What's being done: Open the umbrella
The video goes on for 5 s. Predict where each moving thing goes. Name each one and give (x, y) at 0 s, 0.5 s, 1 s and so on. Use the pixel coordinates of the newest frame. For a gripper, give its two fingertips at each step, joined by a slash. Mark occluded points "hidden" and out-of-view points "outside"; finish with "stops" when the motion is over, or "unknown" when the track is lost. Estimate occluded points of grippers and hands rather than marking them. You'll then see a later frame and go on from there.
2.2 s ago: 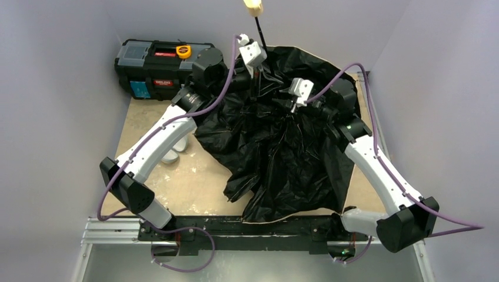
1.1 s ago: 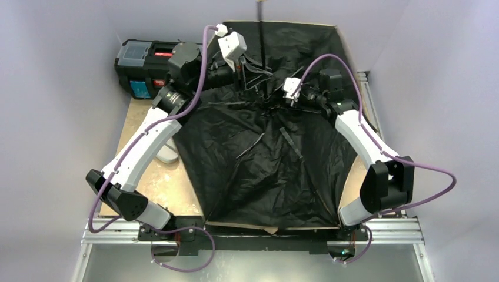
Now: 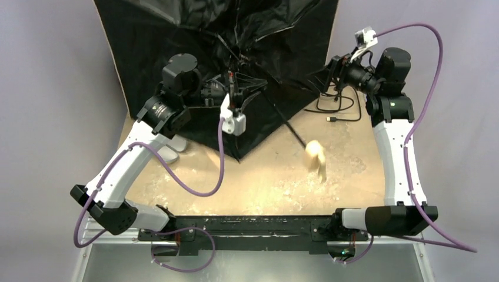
beige umbrella with black lining: (226, 58) (257, 44) (267, 51) (272, 50) (274, 47) (273, 47) (272, 56) (270, 54) (271, 48) (269, 42) (259, 33)
robot's left gripper: (266, 84)/(266, 85) (274, 112)/(274, 112) (274, 117)/(274, 118) (241, 63)/(249, 87) (260, 64)/(266, 66) (263, 48)/(264, 48) (256, 39)/(257, 39) (242, 86)/(250, 92) (250, 112)/(258, 122) (268, 116)/(268, 116) (262, 94)/(262, 94)
robot's right gripper: (305, 75)/(320, 68) (269, 79)/(271, 75) (256, 86)/(256, 86) (261, 75)/(261, 75) (256, 77)/(257, 77) (250, 80)/(250, 81) (249, 98)/(250, 98) (250, 80)/(251, 80) (256, 76)/(256, 76) (257, 72)/(260, 75) (260, 104)/(265, 106)

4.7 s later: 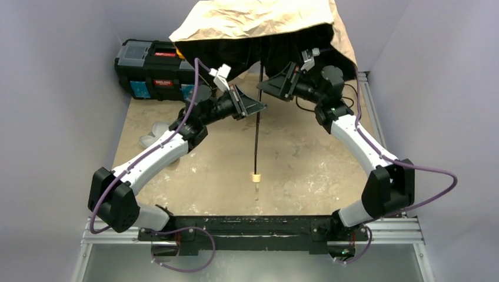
beige umbrella with black lining: (267, 37) (252, 28) (239, 22) (223, 19) (239, 25) (219, 37) (218, 36) (228, 23) (231, 14) (230, 28) (211, 27)
robot's left gripper: (265, 105)/(265, 105) (262, 87)/(262, 87) (246, 50)/(249, 48) (227, 16)/(232, 12) (217, 67)/(232, 78) (241, 66)/(241, 78) (229, 41)/(229, 45) (243, 24)/(242, 28) outside (242, 7)/(241, 11) outside/(220, 3)
robot's right gripper: (257, 86)/(263, 91) (253, 111)/(257, 112) (244, 120)/(244, 120) (234, 114)/(234, 114) (247, 115)/(247, 115) (251, 132)/(251, 132) (257, 138)/(257, 138) (261, 129)/(261, 129) (268, 120)/(268, 120) (279, 126)/(279, 125) (274, 122)/(274, 121)

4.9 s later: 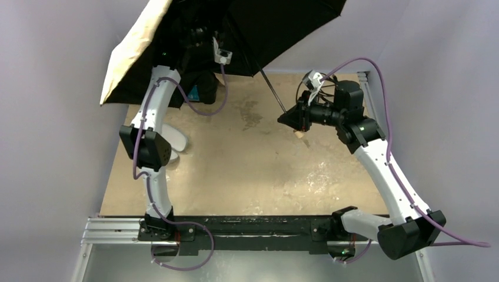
beige umbrella with black lining: (214, 28) (203, 26) (217, 29) (210, 32) (207, 37) (216, 43) (241, 33) (253, 32) (254, 37) (240, 42) (218, 47)
robot's left gripper: outside/(225, 3) outside (240, 8)/(240, 10) (239, 16)/(239, 18) (246, 34)/(246, 37) (249, 38)/(248, 40) (251, 10)/(251, 11) (266, 12)/(266, 13) (266, 16)/(265, 17) (251, 16)/(250, 20) (246, 27)/(246, 38)
robot's right gripper: (278, 122)/(278, 121) (265, 127)/(267, 119) (257, 111)/(259, 109) (258, 112)/(258, 112) (258, 113)/(258, 113) (260, 113)/(260, 113) (273, 108)/(273, 108) (288, 111)/(288, 111) (290, 113)/(290, 113) (285, 114)/(286, 113) (276, 124)/(276, 123)

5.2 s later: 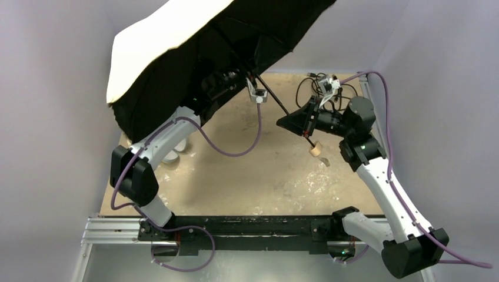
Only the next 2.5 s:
beige umbrella with black lining: (211, 48) (226, 42) (266, 28) (307, 29) (314, 93) (308, 97)
robot's left gripper: (259, 35)/(259, 48) (265, 65)/(268, 86) (259, 89)/(263, 117) (240, 98)/(244, 127) (219, 130)/(221, 159) (200, 157)/(199, 188)
robot's right gripper: (277, 122)/(277, 121) (284, 113)/(284, 113) (301, 103)/(301, 103) (300, 105)/(308, 103) (291, 132)/(309, 123) (301, 149)/(321, 135)

